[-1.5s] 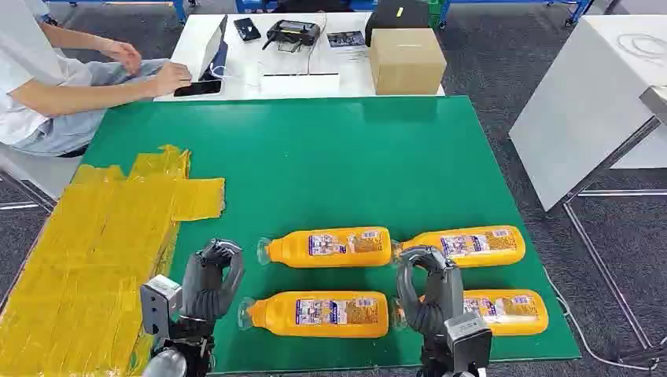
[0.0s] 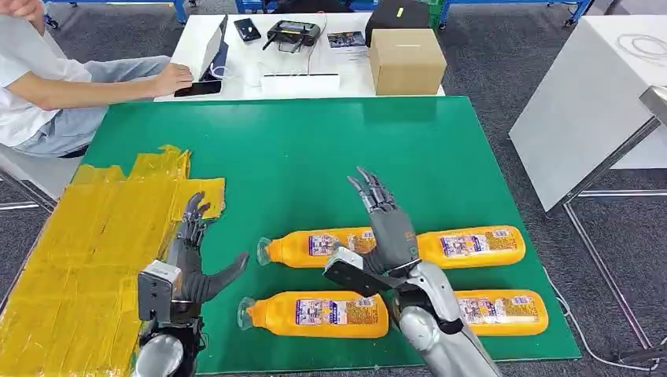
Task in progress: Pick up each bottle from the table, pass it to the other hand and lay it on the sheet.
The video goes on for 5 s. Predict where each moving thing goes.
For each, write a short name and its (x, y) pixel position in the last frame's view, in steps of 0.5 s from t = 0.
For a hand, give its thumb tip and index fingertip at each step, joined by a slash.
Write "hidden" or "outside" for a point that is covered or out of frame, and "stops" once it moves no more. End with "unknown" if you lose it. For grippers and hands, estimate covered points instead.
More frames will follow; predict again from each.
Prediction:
orange detergent bottle: (325, 248) (325, 248) (325, 248) (325, 245) (324, 242) (323, 238) (306, 221) (325, 195) (336, 190) (306, 210) (280, 227)
left robot hand: (247, 255)/(201, 194) (249, 251)/(203, 190) (251, 247)/(205, 186) (255, 244)/(210, 185) (261, 240)/(217, 184) (262, 240)/(219, 183) (259, 242)/(217, 185) (264, 243)/(221, 182) (276, 246)/(236, 179) (282, 246)/(245, 181) (283, 248)/(250, 181)
right robot hand: (349, 253)/(349, 177) (344, 256)/(343, 189) (340, 260)/(337, 202) (340, 262)/(327, 212) (343, 261)/(329, 215) (344, 258)/(333, 217) (331, 248)/(325, 203) (332, 228)/(348, 182) (331, 225)/(361, 179) (308, 249)/(331, 197) (291, 266)/(304, 211)
human hand on the left: (23, 15)/(6, 8) (28, 13)/(10, 10) (32, 11)/(14, 12) (50, 10)/(35, 6) (68, 7)/(53, 3) (69, 6)/(55, 3) (66, 6)/(52, 4) (66, 5)/(51, 4) (64, 5)/(50, 3) stops

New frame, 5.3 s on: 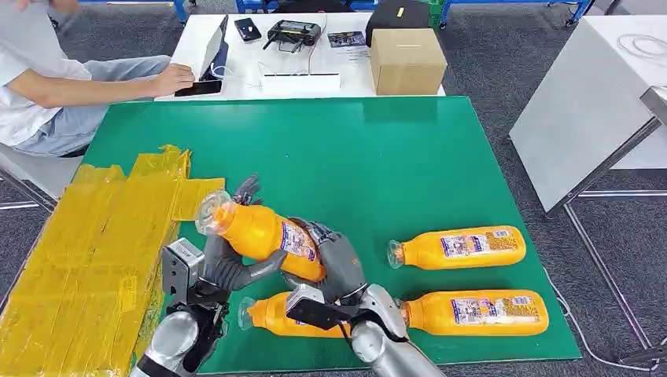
orange detergent bottle: (266, 237) (265, 241) (261, 239) (261, 238) (220, 217) (200, 213) (187, 214) (175, 216) (149, 233) (136, 236) (135, 237)
smartphone: (198, 89) (198, 89) (198, 89) (198, 89) (198, 89) (198, 89) (198, 89) (198, 89) (182, 89) (159, 68) (152, 54)
left robot hand: (285, 252)/(256, 177) (283, 254)/(264, 177) (280, 252)/(268, 195) (279, 251)/(269, 198) (243, 221)/(223, 180) (228, 216)/(211, 178) (220, 219)/(211, 181) (212, 222)/(211, 184) (192, 233)/(190, 194) (181, 233)/(174, 191) (187, 230)/(176, 190)
right robot hand: (283, 275)/(291, 219) (278, 277)/(284, 220) (276, 276)/(281, 219) (274, 276)/(280, 218) (277, 279)/(305, 201) (297, 267)/(343, 185) (321, 251)/(383, 171) (345, 235)/(422, 156) (332, 236)/(400, 152) (326, 235)/(390, 151) (323, 235)/(386, 151)
human hand on the left: (56, 4)/(44, 1) outside outside (90, 61)/(97, 58) (78, 85)/(87, 82) (76, 89)/(85, 87) (76, 87)/(86, 84) (77, 84)/(88, 82) (80, 84)/(91, 81) (114, 51)/(136, 59) (133, 38)/(153, 49)
human hand on the right: (191, 84)/(193, 76) (191, 84)/(193, 76) (190, 85)/(192, 77) (191, 86)/(193, 78) (193, 86)/(196, 77) (192, 86)/(195, 76) (190, 86)/(194, 76) (188, 86)/(193, 75) (172, 98)/(188, 87) (152, 78)/(162, 66) (144, 59)/(157, 57)

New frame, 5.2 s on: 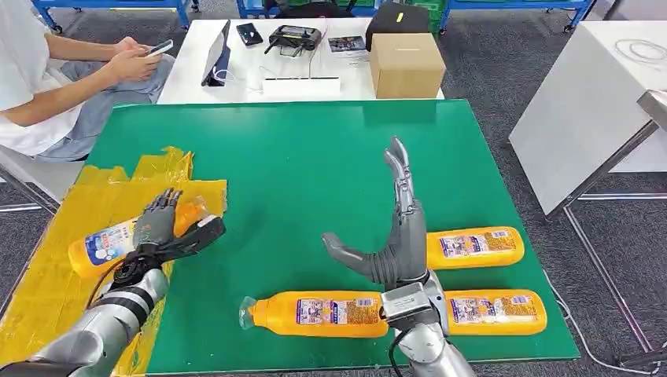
orange detergent bottle: (137, 237) (151, 236) (151, 236) (151, 236) (151, 236) (151, 236) (150, 235) (149, 230) (172, 180) (195, 130) (214, 90)
orange detergent bottle: (317, 315) (317, 315) (317, 315) (317, 315) (317, 315) (317, 311) (318, 303) (319, 291) (320, 285) (321, 279) (323, 268)
left robot hand: (193, 229)/(180, 191) (219, 231)/(189, 171) (233, 236)/(189, 168) (243, 239)/(191, 167) (246, 238)/(194, 166) (248, 235)/(195, 165) (249, 235)/(197, 166) (251, 235)/(200, 167) (251, 236)/(200, 169) stops
right robot hand: (323, 235)/(386, 151) (329, 241)/(388, 161) (325, 256)/(358, 178) (319, 278)/(326, 203) (315, 311)/(301, 240) (321, 329)/(297, 263) (329, 323)/(302, 262) (337, 311)/(307, 256) (340, 306)/(316, 251) (344, 300)/(324, 246) (347, 292)/(331, 242)
human hand on the left: (133, 41)/(150, 49) (138, 43)/(146, 47) (139, 43)/(148, 46) (140, 43)/(149, 46) (140, 43)/(149, 46) (141, 43)/(149, 47) (144, 43)/(150, 51) (146, 44)/(150, 54) (147, 44)/(152, 55) (148, 45)/(154, 55) (144, 34)/(153, 52)
human hand on the right: (145, 52)/(160, 58) (139, 48)/(155, 57) (139, 49)/(155, 58) (139, 49)/(155, 58) (139, 49)/(155, 58) (127, 85)/(149, 93) (97, 177)/(134, 179) (81, 233)/(125, 240) (121, 187)/(151, 187) (162, 140)/(177, 135) (194, 103)/(198, 94)

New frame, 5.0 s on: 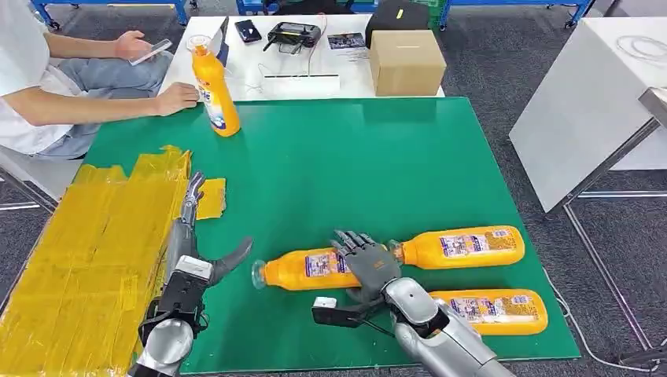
orange detergent bottle: (323, 268) (325, 259) (326, 258) (315, 223) (311, 211) (286, 221) (248, 241) (232, 247) (236, 245) (214, 229) (192, 213)
left robot hand: (251, 238)/(200, 173) (246, 236)/(195, 171) (244, 235)/(191, 172) (241, 236)/(188, 174) (241, 245)/(198, 179) (248, 264)/(228, 195) (253, 272)/(252, 185) (257, 272)/(253, 186) (260, 268)/(258, 208) (236, 252)/(235, 196) (213, 236)/(212, 184)
right robot hand: (347, 292)/(331, 242) (349, 283)/(335, 240) (350, 282)/(335, 238) (330, 259)/(340, 207) (322, 254)/(339, 199) (299, 269)/(313, 209) (266, 286)/(277, 226) (256, 293)/(263, 232) (255, 290)/(257, 228) (283, 272)/(307, 204) (310, 255)/(357, 180)
human hand on the left: (144, 34)/(153, 52) (146, 34)/(157, 55) (140, 49)/(159, 49) (147, 46)/(158, 53) (148, 44)/(157, 54) (147, 39)/(156, 54) (150, 47)/(155, 53) stops

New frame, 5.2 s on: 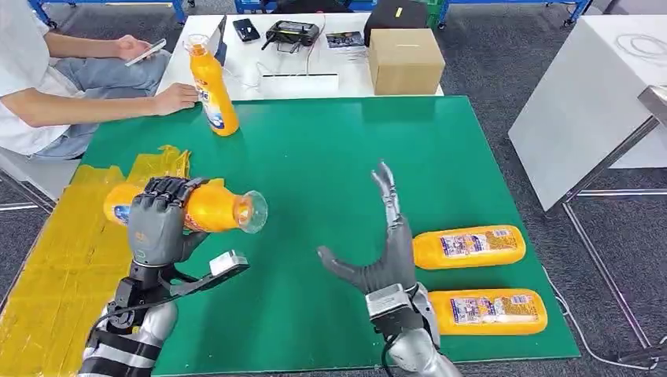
orange detergent bottle: (184, 207) (159, 210) (138, 220) (126, 227) (135, 226) (142, 225) (142, 224) (143, 224) (138, 198) (133, 163) (127, 127)
smartphone: (146, 52) (149, 51) (151, 51) (152, 50) (149, 50) (150, 52) (158, 64) (165, 76) stops
left robot hand: (205, 231)/(204, 180) (184, 230)/(179, 182) (165, 236)/(166, 195) (154, 241)/(158, 203) (163, 240)/(164, 200) (181, 237)/(170, 192) (199, 236)/(175, 183) (216, 236)/(179, 174) (225, 237)/(183, 171) (231, 240)/(188, 170) (237, 243)/(192, 169)
right robot hand: (319, 249)/(373, 172) (334, 241)/(394, 166) (347, 231)/(413, 159) (355, 225)/(424, 153) (350, 226)/(416, 152) (348, 227)/(408, 153) (349, 229)/(402, 155) (349, 230)/(395, 157) (366, 236)/(397, 166) (390, 243)/(403, 177) (414, 251)/(408, 189)
human hand on the left: (147, 46)/(152, 53) (146, 46)/(153, 53) (145, 47)/(155, 52) (145, 47)/(157, 53) (143, 41)/(156, 54) (139, 35)/(154, 54) (142, 51)/(161, 61) (145, 66)/(168, 69) (149, 70)/(170, 70) (153, 69)/(169, 68) (156, 69)/(169, 67)
human hand on the right: (194, 104)/(198, 95) (194, 104)/(198, 95) (194, 104)/(198, 95) (194, 104)/(198, 95) (195, 104)/(199, 95) (188, 100)/(194, 92) (167, 89)/(178, 83) (145, 77)/(163, 74) (134, 86)/(155, 92) (126, 103)/(149, 119) (119, 120)/(144, 147)

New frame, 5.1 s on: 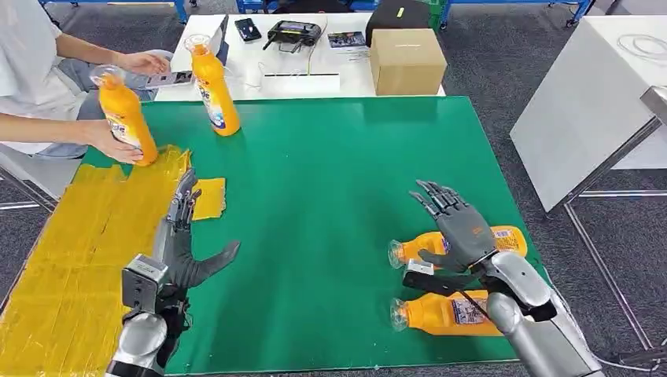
orange detergent bottle: (125, 118) (152, 115) (179, 112) (195, 110) stops
orange detergent bottle: (460, 248) (460, 247) (460, 245) (460, 244) (461, 241) (461, 238) (451, 233) (434, 228) (415, 207) (386, 182) (366, 184)
left robot hand: (239, 244)/(193, 169) (241, 244)/(197, 168) (244, 244)/(201, 167) (246, 243)/(204, 166) (248, 241)/(206, 164) (249, 239)/(209, 162) (251, 238)/(212, 163) (254, 238)/(216, 164) (268, 246)/(236, 169) (291, 256)/(269, 175) (295, 256)/(276, 174)
right robot hand: (420, 253)/(410, 192) (429, 258)/(425, 198) (438, 263)/(441, 205) (447, 265)/(453, 209) (459, 260)/(462, 207) (470, 255)/(470, 206) (466, 252)/(465, 206) (451, 251)/(452, 207) (423, 237)/(436, 195) (376, 221)/(410, 181) (352, 225)/(391, 190)
human hand on the left: (157, 69)/(169, 67) (154, 70)/(166, 68) (151, 72)/(162, 70) (149, 73)/(160, 71) (149, 74)/(160, 71) (148, 75)/(160, 71) (147, 76)/(160, 70) (147, 78)/(162, 69) (150, 76)/(165, 66) (158, 70)/(172, 62) (159, 68)/(174, 58)
human hand on the right: (117, 125)/(143, 154) (136, 113)/(154, 134) (155, 100)/(166, 113) (167, 93)/(174, 101) (169, 94)/(176, 102) stops

